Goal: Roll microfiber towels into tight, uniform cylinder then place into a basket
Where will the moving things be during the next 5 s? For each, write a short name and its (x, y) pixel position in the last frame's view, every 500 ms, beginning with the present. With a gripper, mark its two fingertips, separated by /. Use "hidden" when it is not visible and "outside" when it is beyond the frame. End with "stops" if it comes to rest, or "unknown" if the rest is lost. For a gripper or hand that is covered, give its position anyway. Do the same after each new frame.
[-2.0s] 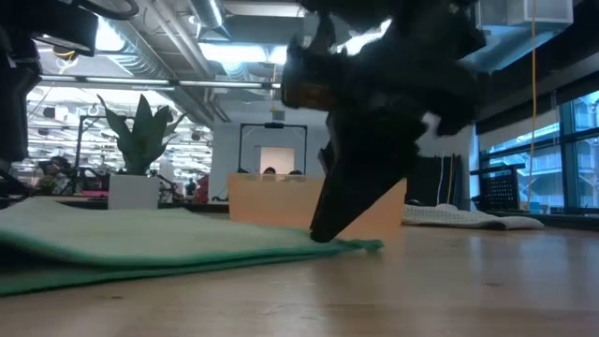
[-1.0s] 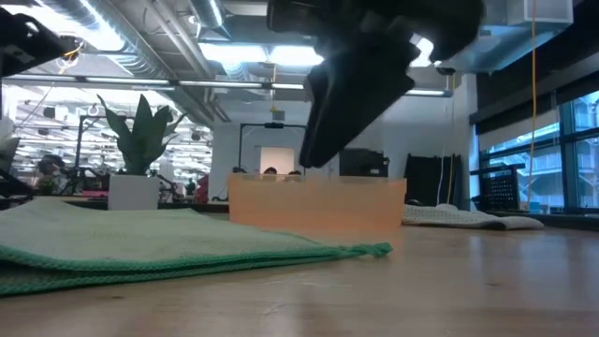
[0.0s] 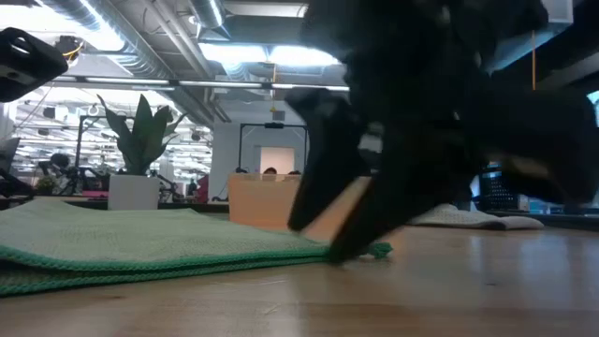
green microfiber towel: (131, 246) (131, 246) (129, 245) (124, 242) (112, 236) (112, 231) (114, 224) (117, 217) stops
robot's left gripper: outside outside outside outside outside outside outside outside (13, 185)/outside (6, 253)/outside (6, 254)/outside
robot's right gripper: (337, 266)/(298, 236) (319, 270)/(291, 238) (303, 274)/(297, 266) (276, 249)/(275, 248) (255, 229)/(255, 229) (251, 221)/(251, 221) (242, 178)/(242, 178) (245, 185)/(245, 185) (243, 185)/(243, 185) stops

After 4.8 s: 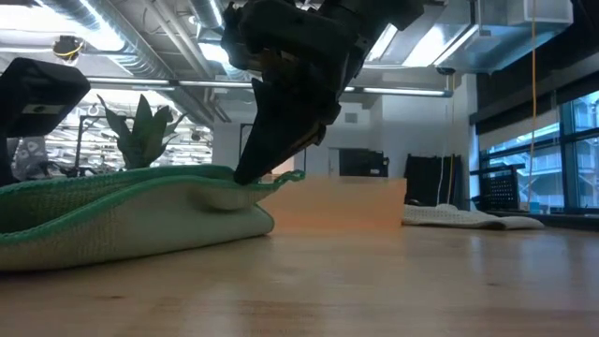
green microfiber towel: (114, 215) (113, 216) (112, 216) (115, 208) (117, 214) (117, 228) (117, 239) (114, 239) (112, 239) (109, 239) (106, 239)
robot's left gripper: (6, 253)/outside (6, 254)/outside (1, 258)/outside outside outside outside outside outside outside outside outside
robot's right gripper: (241, 184)/(241, 184) (240, 184)/(241, 184) (241, 184)/(241, 184) (255, 192)/(255, 192) (291, 192)/(291, 193) (270, 183)/(270, 184) (262, 157)/(247, 167) (258, 209)/(229, 198) (257, 253)/(224, 233) (246, 284)/(223, 261) (237, 274)/(236, 273)

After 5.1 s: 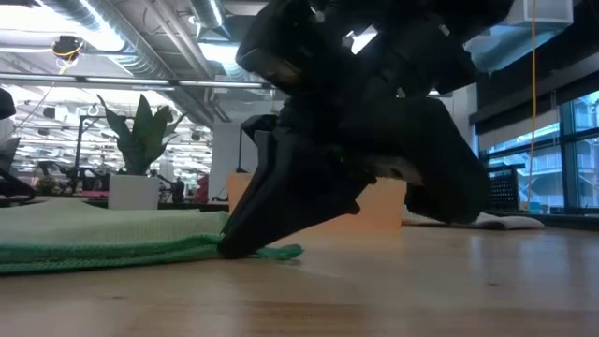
green microfiber towel: (105, 239) (107, 227) (110, 215) (112, 203) (110, 211) (108, 218) (108, 217) (108, 217) (110, 218) (110, 223) (110, 227)
robot's right gripper: (235, 271)/(234, 270) (217, 207)/(217, 207) (267, 177)/(267, 177) (227, 175)/(227, 175) (213, 196)/(213, 196) (198, 205)/(199, 206) (174, 159)/(179, 168) (155, 191)/(152, 197) (140, 204)/(138, 207) (139, 211)/(140, 211) (140, 219)/(143, 218)

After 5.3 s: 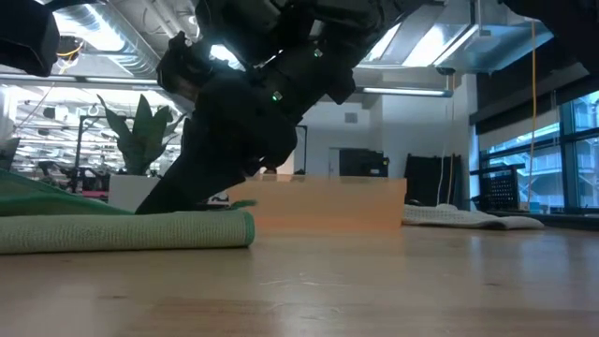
green microfiber towel: (110, 227) (110, 227) (110, 227) (110, 227) (110, 227) (110, 226) (113, 224) (111, 210) (108, 192) stops
robot's left gripper: outside outside outside outside outside outside outside outside outside outside (45, 171)/(32, 177)
robot's right gripper: (140, 219)/(143, 217) (142, 218)/(146, 216) (146, 216)/(149, 214) (163, 218)/(155, 205) (174, 244)/(166, 228) (179, 252)/(174, 241) (164, 237)/(164, 237) (153, 157)/(153, 158) (164, 161)/(164, 162) (165, 161)/(165, 162) (169, 171)/(169, 172)

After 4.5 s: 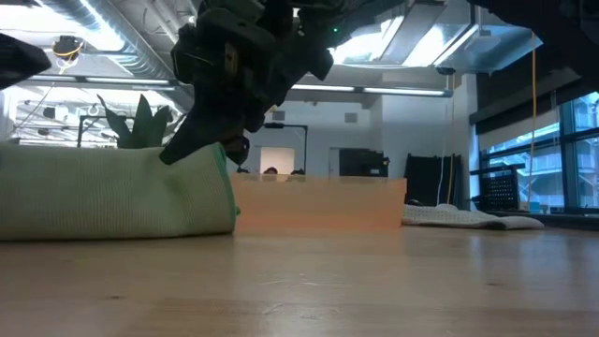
green microfiber towel: (108, 192) (108, 196) (108, 200) (110, 205) (110, 208) (110, 208) (110, 209) (111, 215) (109, 222) (98, 222) (91, 220)
robot's left gripper: outside (45, 171)/(32, 177) (73, 173)/(65, 179) (67, 202)/(60, 211) (61, 221)/(54, 229) (58, 223)/(51, 230) (56, 224)/(50, 231) (56, 224)/(50, 231) (31, 231)/(23, 237) outside outside
robot's right gripper: (165, 161)/(165, 162) (169, 171)/(169, 172) (181, 183)/(181, 183) (188, 186)/(188, 186) (180, 181)/(184, 182) (195, 160)/(204, 164) (194, 166)/(195, 167) (195, 208)/(197, 208) (197, 224)/(198, 223) (185, 222)/(185, 219) (174, 165)/(172, 163)

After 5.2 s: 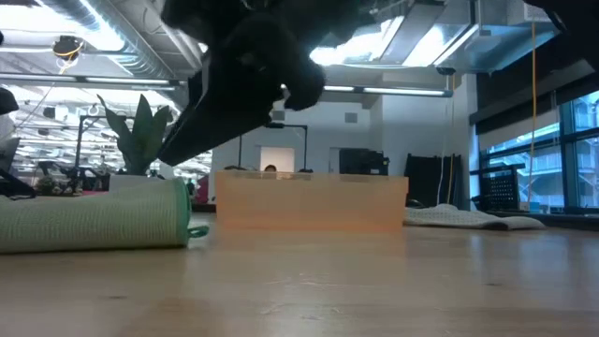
green microfiber towel: (89, 220) (89, 220) (89, 221) (89, 222) (89, 226) (92, 223) (101, 216) (109, 209) (116, 203) (119, 199) (120, 198)
robot's right gripper: (166, 160)/(159, 158) (156, 151)/(145, 149) (139, 137)/(130, 136) (116, 185)/(111, 175) (120, 269)/(118, 240) (136, 250)/(137, 248) (147, 245)/(146, 245) (172, 191)/(171, 193) (180, 176)/(180, 179) stops

